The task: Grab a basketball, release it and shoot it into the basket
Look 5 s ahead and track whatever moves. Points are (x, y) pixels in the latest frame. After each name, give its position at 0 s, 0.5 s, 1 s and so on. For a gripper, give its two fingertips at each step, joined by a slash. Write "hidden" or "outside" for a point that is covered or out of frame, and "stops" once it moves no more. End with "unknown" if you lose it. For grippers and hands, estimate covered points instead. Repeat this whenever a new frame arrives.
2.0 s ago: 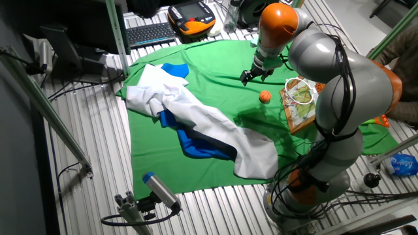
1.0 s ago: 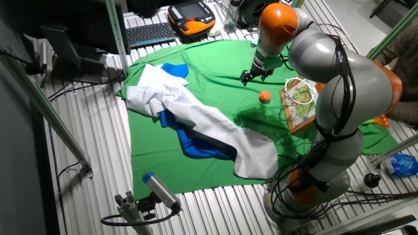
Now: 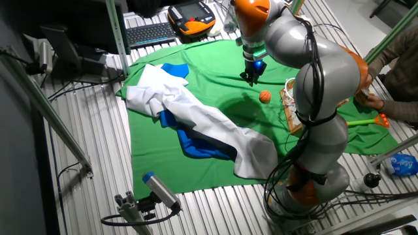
gripper: (250, 85)/(255, 83) (252, 84)/(252, 84) (252, 84)/(252, 84) (253, 84)/(253, 84) (253, 84)/(253, 84) (252, 84)/(252, 84) (253, 84)/(253, 84) (252, 86)/(256, 83) (254, 90)/(263, 83) (255, 91)/(266, 84) (255, 91)/(266, 84)

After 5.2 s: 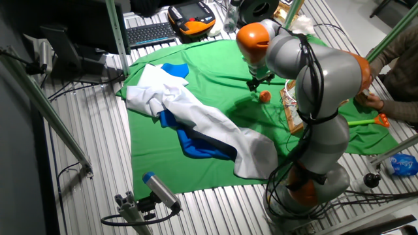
small orange basketball: (265, 97) (265, 97) (265, 97) (265, 96) (265, 94) (265, 92) (266, 89) (269, 86) (272, 82) stops
gripper: (255, 91)/(266, 84) (258, 91)/(269, 85) (259, 94)/(270, 87) (259, 97)/(270, 91) (260, 97)/(268, 92) (260, 95)/(267, 90) (259, 90)/(266, 86) (262, 85)/(270, 81) (266, 81)/(274, 77) stops

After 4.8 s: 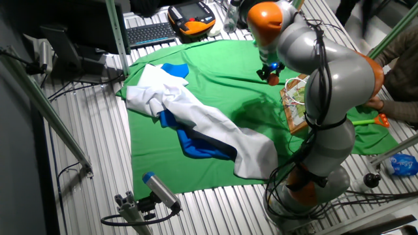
small orange basketball: (273, 80) (273, 80) (279, 76) (285, 75) (290, 76) (293, 76) (293, 76) (298, 80) (298, 84) (298, 84) (277, 86)
gripper: (267, 80)/(275, 76) (267, 80)/(276, 76) (273, 76)/(282, 71) (280, 77)/(288, 72) (286, 78)/(295, 72) (286, 78)/(295, 72) (286, 77)/(295, 73) (291, 80)/(299, 75) (292, 84)/(300, 79) stops

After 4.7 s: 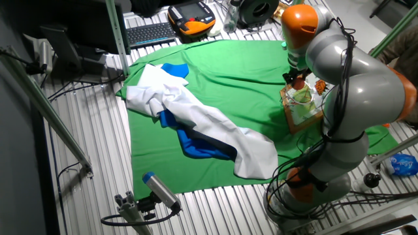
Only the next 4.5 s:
small orange basketball: (298, 84) (262, 88) (226, 92) (189, 96) stops
gripper: (291, 85)/(301, 80) (289, 85)/(302, 79) (284, 86)/(292, 82) (283, 86)/(284, 85) (285, 85)/(285, 85) (285, 85)/(285, 85) (285, 85)/(285, 85) (282, 85)/(282, 85) (271, 90)/(271, 90) (260, 100)/(260, 100)

